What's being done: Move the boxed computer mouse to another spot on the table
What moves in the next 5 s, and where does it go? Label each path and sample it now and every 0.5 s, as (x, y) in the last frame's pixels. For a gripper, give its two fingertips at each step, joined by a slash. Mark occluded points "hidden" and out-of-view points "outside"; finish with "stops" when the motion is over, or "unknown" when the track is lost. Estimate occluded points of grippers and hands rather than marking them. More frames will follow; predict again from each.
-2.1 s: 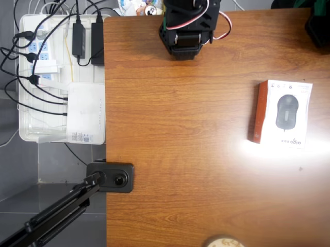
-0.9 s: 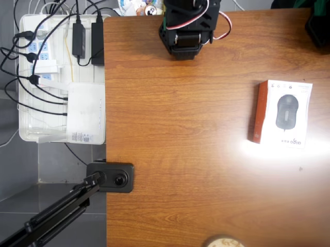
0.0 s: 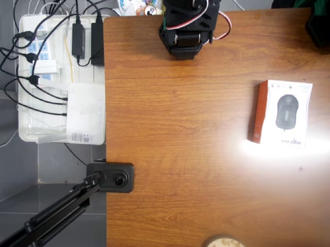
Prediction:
boxed computer mouse: (283, 114) (283, 114) (283, 114) (283, 114) (283, 114) (283, 114) (283, 114) (283, 114) (283, 114) (283, 114) (279, 127)
black robot gripper: outside outside outside outside outside (252, 136)/(326, 119) (274, 137)/(327, 123) (279, 125)/(325, 121) (262, 105)/(321, 114) (252, 94)/(313, 107) (252, 107)/(307, 118)

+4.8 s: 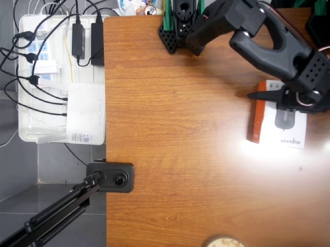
boxed computer mouse: (282, 114) (276, 147) (150, 139) (154, 110) (156, 110) (154, 114) stops
black robot gripper: (248, 96)/(309, 107) (257, 125)/(305, 136) (151, 109)/(174, 144) (156, 91)/(172, 124) (155, 87)/(172, 125) (144, 71)/(171, 132) (144, 176)/(147, 181) (117, 135)/(125, 141) outside outside outside

